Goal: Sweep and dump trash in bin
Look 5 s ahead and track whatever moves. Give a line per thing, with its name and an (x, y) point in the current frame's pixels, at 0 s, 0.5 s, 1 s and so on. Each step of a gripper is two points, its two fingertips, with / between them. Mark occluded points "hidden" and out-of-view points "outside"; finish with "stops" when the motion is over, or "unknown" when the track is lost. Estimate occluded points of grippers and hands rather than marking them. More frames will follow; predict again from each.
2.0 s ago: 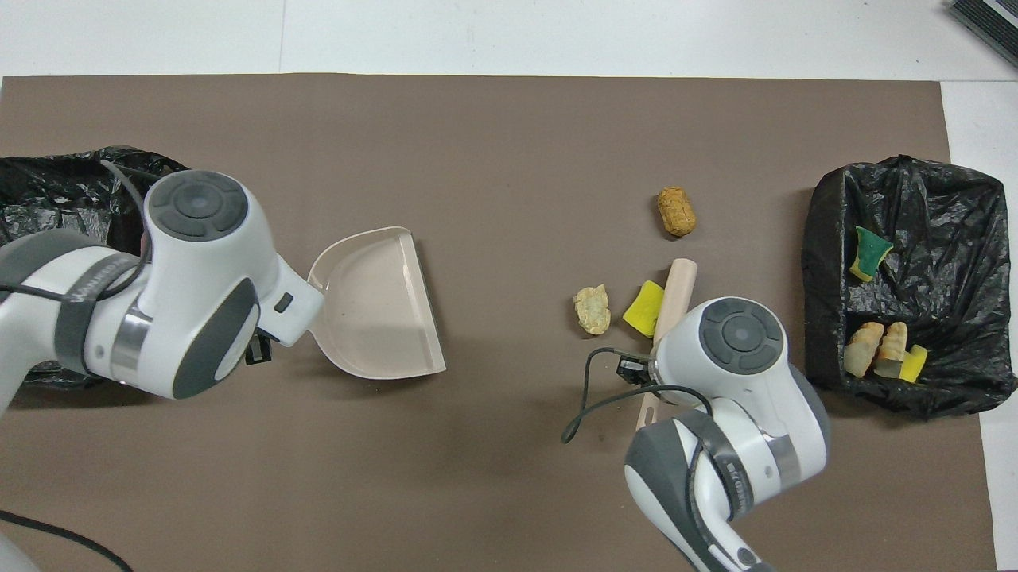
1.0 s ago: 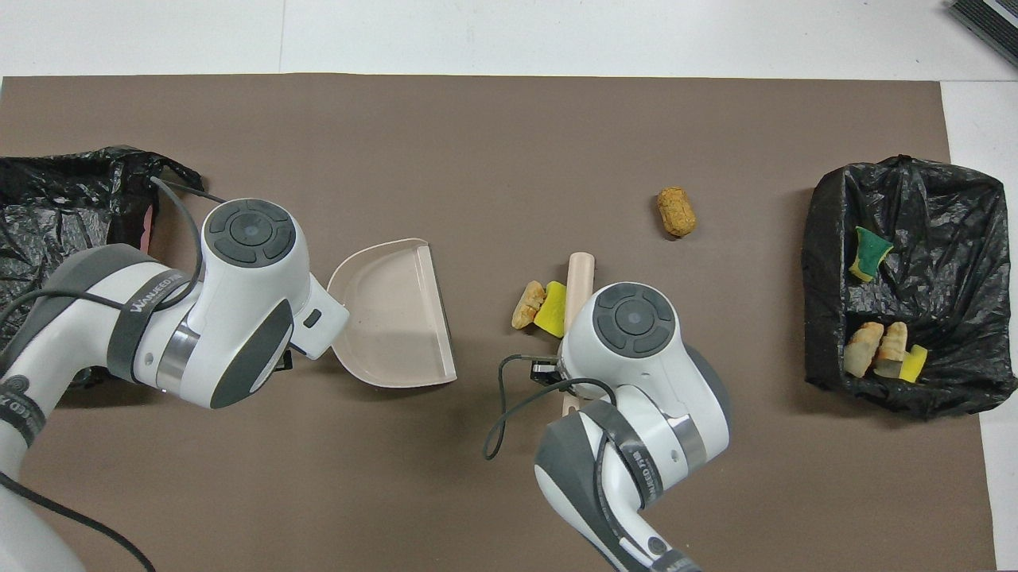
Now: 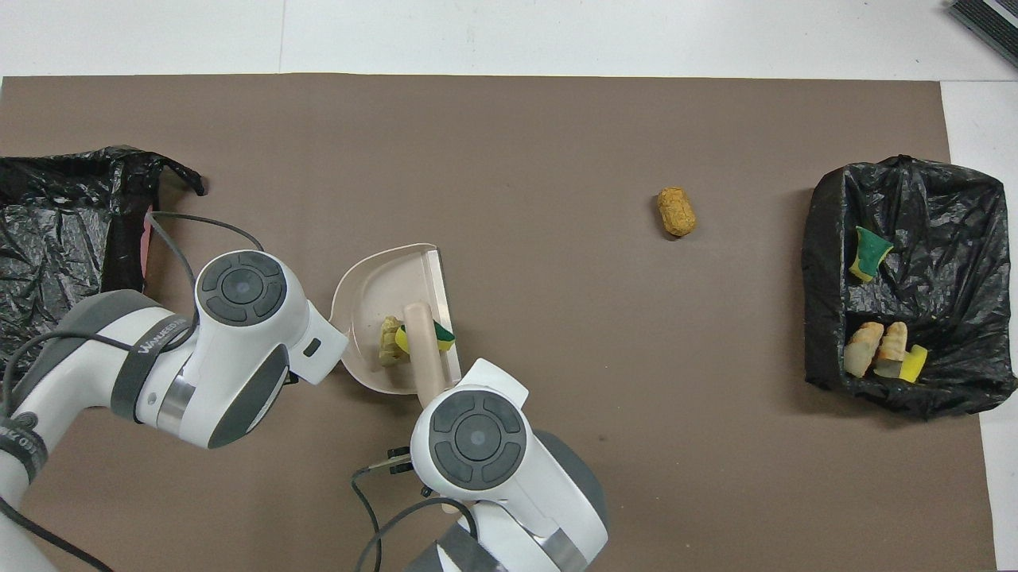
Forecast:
beige dustpan: (377, 323) (378, 323) (379, 323) (377, 321) (377, 320) (377, 319) (379, 319) (379, 319) (376, 318) (353, 308) (297, 276)
beige hand brush: (434, 388) (436, 353) (476, 327) (601, 259) (703, 228) (706, 232) (601, 265) (465, 327) (429, 351) (447, 344) (453, 394)
pale striped pastry piece: (390, 340) (403, 341) (407, 339) (407, 337) (407, 337) (408, 336) (409, 336) (396, 340) (365, 350) (360, 336) (305, 306)
yellow and green sponge piece: (423, 337) (458, 334) (454, 332) (457, 329) (458, 328) (459, 325) (456, 325) (428, 328) (394, 343) (401, 335) (350, 307)
golden brown nugget: (676, 211) (676, 211) (676, 211) (676, 211) hidden (647, 219) (565, 240) (431, 286) (384, 296) (370, 285) (312, 251)
robot's left gripper: (289, 350)/(286, 330) (290, 348)/(288, 328) (290, 348)/(287, 328) (290, 348)/(287, 329) (291, 349)/(287, 329) (293, 352)/(288, 333) (293, 353)/(289, 334) (293, 353)/(289, 334) (293, 353)/(288, 334) (274, 342)/(271, 322) (202, 307)/(200, 286)
robot's right gripper: (450, 449)/(432, 453) (455, 416)/(437, 420) (490, 380)/(472, 383) (621, 301)/(605, 303) (736, 265)/(719, 268) (738, 273)/(722, 276) (614, 306)/(599, 309) (481, 377)/(465, 380) (446, 398)/(429, 401) (474, 392)/(455, 395) (471, 458)/(452, 460)

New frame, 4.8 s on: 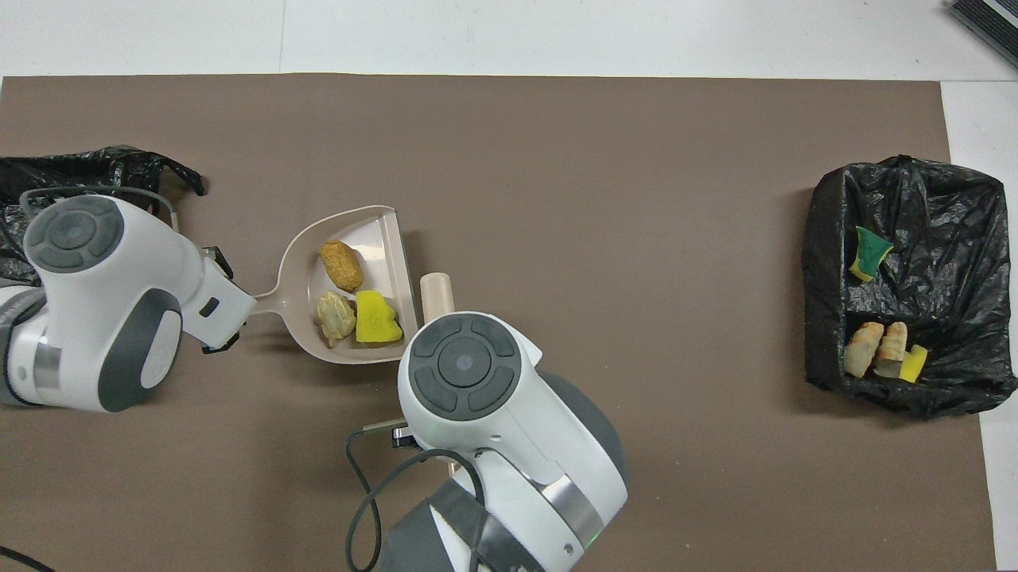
beige dustpan: (323, 289) (247, 253) (137, 254) (48, 263) (6, 261) (3, 234) hidden hidden hidden (10, 240) (92, 202)
beige hand brush: (445, 373) (466, 433) (459, 507) (470, 513) stops
pale striped pastry piece: (334, 316) (251, 288) (140, 288) hidden hidden hidden (62, 226) stops
yellow and green sponge piece: (377, 318) (297, 288) (185, 292) (62, 304) (2, 305) (4, 289) (36, 274) (65, 284) stops
golden brown nugget: (340, 265) (259, 227) (159, 223) hidden hidden (41, 211) (76, 194) (83, 191) (83, 191) (83, 191) hidden
robot's left gripper: (240, 321)/(237, 301) (135, 284)/(134, 261) (19, 275)/(22, 250) outside outside outside outside outside outside outside outside
robot's right gripper: (465, 434)/(446, 437) (474, 503)/(456, 503) outside outside outside outside (506, 531)/(445, 524) (625, 485)/(547, 474) (772, 419)/(686, 401) (871, 347)/(781, 323) (919, 303)/(827, 282)

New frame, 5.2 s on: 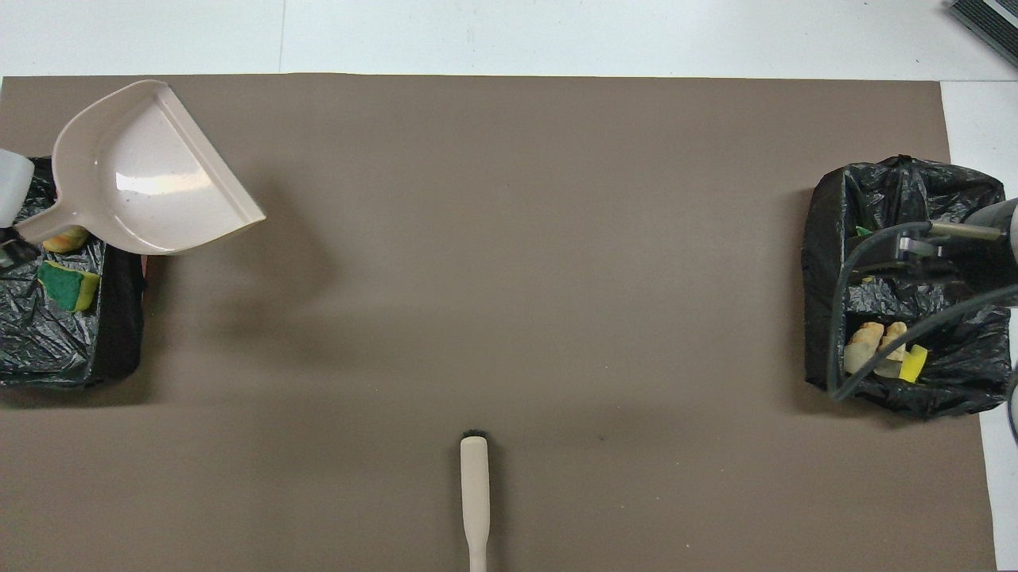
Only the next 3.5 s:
beige dustpan: (137, 181) (298, 184) (428, 217) (455, 230) stops
robot's left gripper: (27, 252)/(12, 232) (249, 265)/(231, 254) (393, 300)/(375, 292) (441, 297)/(399, 294) (320, 237)/(254, 243) (174, 247)/(99, 242) (133, 284)/(49, 275) (131, 288)/(47, 278)
robot's right gripper: (946, 286)/(851, 269) (958, 261)/(863, 246) stops

